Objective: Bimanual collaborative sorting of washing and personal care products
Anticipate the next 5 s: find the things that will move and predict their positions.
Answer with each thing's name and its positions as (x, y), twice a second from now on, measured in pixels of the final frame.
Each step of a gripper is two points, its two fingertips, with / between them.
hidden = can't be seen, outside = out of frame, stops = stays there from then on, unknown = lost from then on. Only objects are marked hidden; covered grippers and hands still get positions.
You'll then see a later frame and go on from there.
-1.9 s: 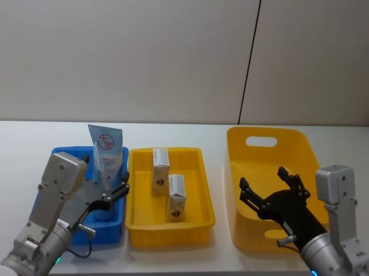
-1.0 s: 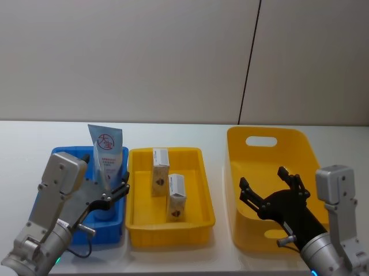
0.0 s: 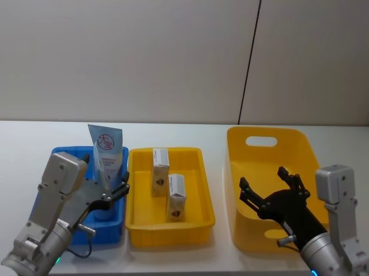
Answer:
robot's right gripper: (242, 180)/(279, 169) (233, 175)/(269, 162) (215, 166)/(249, 155) (192, 165)/(225, 154) (174, 176)/(206, 162) (163, 188)/(194, 172) (159, 195)/(190, 179) (157, 198)/(187, 183) (157, 197)/(183, 185) (164, 194)/(176, 188) (164, 194)/(175, 189)

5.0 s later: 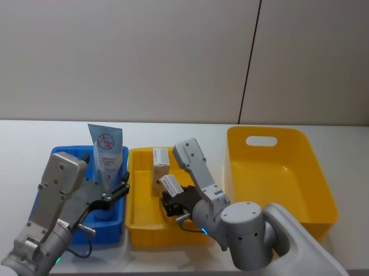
small white carton: (172, 198) (172, 198) (171, 197) (188, 165) (204, 133) (221, 101) (250, 114) (279, 127) (285, 131) (282, 154) (283, 202)
robot's right gripper: (164, 194)/(175, 189) (164, 194)/(175, 189) (163, 193)/(175, 187) (154, 163)/(166, 157) (159, 107)/(172, 100) (214, 93)/(228, 86) (269, 109)/(284, 104) (279, 121)/(293, 116) (277, 124)/(291, 119) (275, 125)/(294, 119) (268, 128)/(302, 117)

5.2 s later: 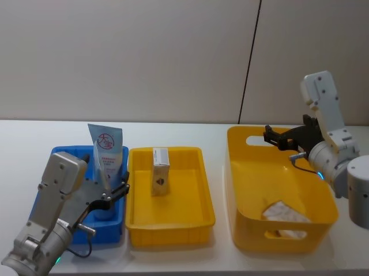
light blue and white tube: (103, 184) (103, 184) (104, 184) (105, 183) (107, 183) (109, 182) (110, 182) (111, 180) (112, 159) (111, 111) (119, 64)
robot's left gripper: (89, 157)/(126, 175) (83, 164)/(121, 176) (92, 170)/(127, 178) (95, 167)/(130, 175) (103, 167)/(124, 172) (108, 169)/(118, 171) (109, 169)/(117, 171) (109, 169)/(117, 171) (110, 146)/(119, 149) (105, 91)/(115, 94) (117, 44)/(128, 49)
robot's right gripper: (267, 128)/(303, 117) (267, 128)/(303, 117) (267, 128)/(303, 117) (267, 128)/(303, 117) (267, 128)/(303, 117) (267, 128)/(303, 117) (267, 128)/(303, 117) (267, 128)/(303, 117) (267, 128)/(303, 117) (267, 128)/(302, 117) (251, 123)/(285, 110)

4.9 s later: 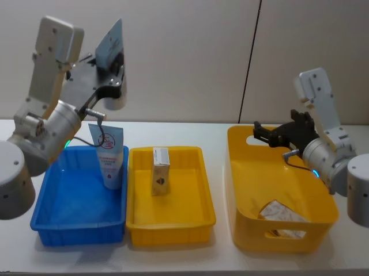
light blue and white tube: (112, 68) (146, 47) (167, 52) (171, 62) (175, 72) (179, 82) (183, 88) (186, 92) (186, 92) (185, 91) (189, 89)
robot's left gripper: (111, 50)/(121, 55) (145, 31)/(155, 37) (166, 36)/(176, 42) (172, 46)/(182, 51) (172, 56)/(181, 61) (178, 68)/(187, 72) (185, 77)/(194, 82) (187, 80)/(196, 84) (187, 80)/(196, 85) (187, 80)/(198, 86) (180, 75)/(209, 90)
robot's right gripper: (255, 124)/(290, 112) (228, 120)/(260, 104) (195, 126)/(223, 102) (180, 132)/(206, 105) (176, 132)/(201, 103) (172, 125)/(197, 97) (165, 120)/(191, 93) (164, 115)/(185, 94) (167, 110)/(180, 98) (168, 110)/(179, 98) (171, 108)/(180, 99)

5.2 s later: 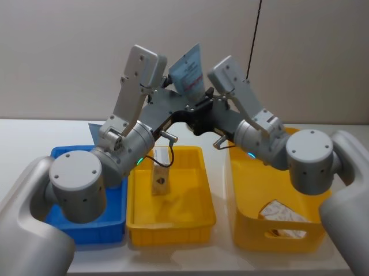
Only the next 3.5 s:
light blue and white tube: (191, 88) (232, 79) (277, 75) (293, 91) (292, 112) (284, 128) (274, 147) (264, 166)
robot's right gripper: (181, 105)/(189, 98) (222, 95)/(231, 90) (268, 93)/(277, 88) (285, 107)/(293, 104) (283, 128)/(291, 126) (276, 143)/(283, 141) (274, 144)/(281, 142) (269, 144)/(284, 141)

